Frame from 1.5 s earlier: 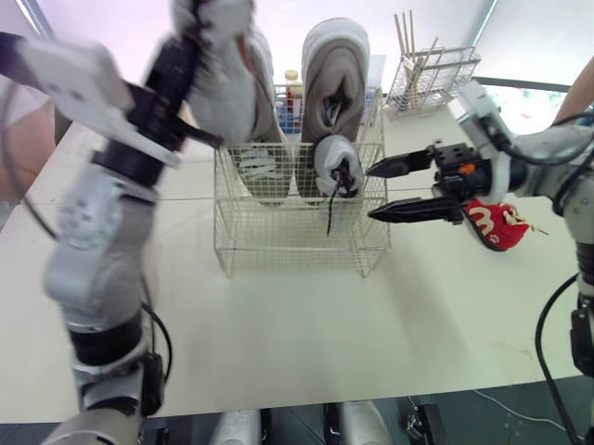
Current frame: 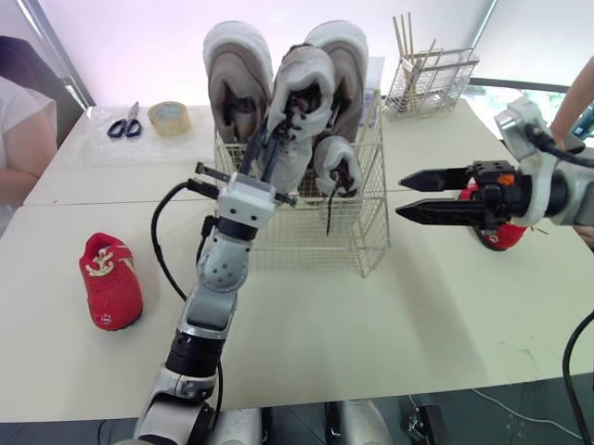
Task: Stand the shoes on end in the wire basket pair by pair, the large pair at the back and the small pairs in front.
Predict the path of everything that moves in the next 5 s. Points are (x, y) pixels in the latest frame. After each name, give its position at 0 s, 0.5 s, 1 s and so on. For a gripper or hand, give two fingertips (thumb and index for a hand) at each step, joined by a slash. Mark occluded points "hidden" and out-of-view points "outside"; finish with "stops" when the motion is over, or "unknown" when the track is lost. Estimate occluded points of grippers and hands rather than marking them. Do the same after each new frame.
small grey sneaker: (295, 119) (288, 133) (281, 146) (274, 167) (277, 187) (274, 184) (270, 183) (263, 185) (262, 189) (266, 195) (271, 199)
left gripper: (265, 118)/(282, 127) (260, 133)/(278, 141) (255, 148)/(273, 156) (247, 167)/(268, 174) (248, 182)/(280, 193) (245, 177)/(274, 188) (240, 176)/(268, 187) (232, 179)/(262, 190) (209, 191)/(241, 202) (175, 210)/(211, 221) (169, 228)/(205, 246)
right gripper: (398, 183)/(395, 210) (397, 183)/(394, 210) (396, 183)/(393, 210) (392, 184)/(388, 210) (387, 184)/(382, 210) (385, 183)/(381, 208) (382, 182)/(378, 207) (380, 180)/(375, 206) (388, 176)/(382, 201) (402, 170)/(395, 195) (432, 168)/(419, 190)

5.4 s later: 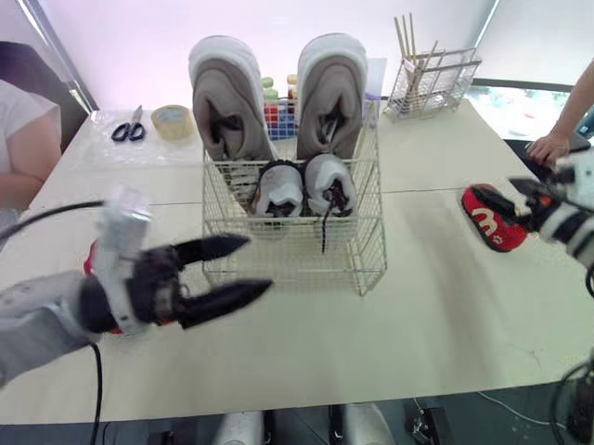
small grey sneaker: (277, 199) (263, 202) (264, 201) (257, 202) (254, 201) (258, 200) (259, 200) (259, 200) hidden (259, 200) (259, 200)
small red shoe: (494, 218) (477, 211) (479, 211) (513, 110) (472, 78) (345, 208) (319, 262) (307, 242) (287, 155) (299, 119) (312, 117)
small red shoe: (115, 285) (106, 292) (107, 291) (101, 296) (97, 299) (99, 294) stops
left gripper: (251, 240)/(274, 283) (291, 299)/(311, 356) (281, 301)/(303, 355) (267, 269)/(288, 314) (222, 217)/(235, 245) (205, 204)/(207, 228) (274, 253)/(273, 291) (271, 257)/(279, 275) (251, 212)/(265, 210) (263, 179)/(278, 173) (267, 177)/(284, 179)
right gripper: (509, 179)/(471, 188) (529, 236)/(492, 239) (503, 225)/(469, 227) outside outside (374, 178)/(385, 214) (323, 199)/(365, 249) (329, 176)/(364, 232) (384, 93)/(385, 142) (352, 79)/(346, 105) (350, 75)/(347, 97)
human hand: (566, 154)/(548, 166) (546, 150)/(528, 160) (548, 150)/(529, 160) (543, 145)/(525, 155) (539, 140)/(522, 149) outside outside outside (548, 146)/(530, 156) outside outside

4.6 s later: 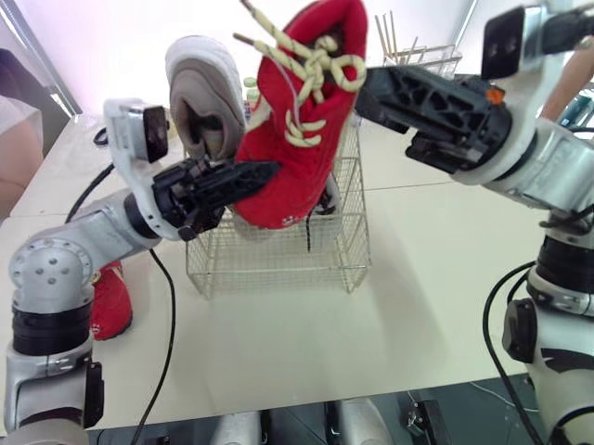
small red shoe: (302, 111) (314, 118) (327, 125) (355, 187) (336, 233) (328, 235) (321, 237) (319, 238) (323, 237) stops
small red shoe: (101, 292) (101, 292) (101, 292) (102, 291) (101, 292) (99, 293) (96, 293) (97, 292) (102, 289) (95, 197) (122, 92)
left gripper: (265, 172)/(280, 166) (267, 178)/(285, 182) (269, 183)/(290, 197) (236, 229)/(247, 262) (224, 222)/(234, 251) (155, 225)/(151, 246) (87, 227)/(68, 240) (57, 252)/(43, 254) (83, 286)/(90, 279) (73, 192)/(85, 176) (79, 81)/(102, 66)
right gripper: (345, 76)/(339, 97) (351, 75)/(349, 97) (357, 74)/(360, 97) (373, 142)/(376, 166) (345, 199)/(353, 220) (343, 201)/(371, 248) (340, 204)/(388, 277) (336, 222)/(392, 306) (331, 241)/(379, 319) (334, 211)/(370, 281) (355, 178)/(374, 229)

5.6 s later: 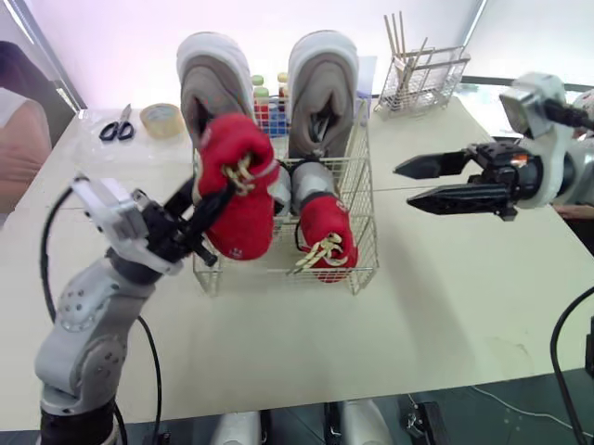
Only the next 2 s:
small red shoe: (236, 187) (264, 197) (253, 213) (252, 223) (251, 233)
left gripper: (206, 172)/(234, 185) (236, 180)/(256, 206) (226, 202)/(248, 225) (223, 212)/(249, 237) (219, 221)/(251, 250)
right gripper: (394, 171)/(406, 201) (385, 184)/(400, 216) (376, 197)/(393, 232) (368, 220)/(381, 256) (360, 244)/(370, 281)

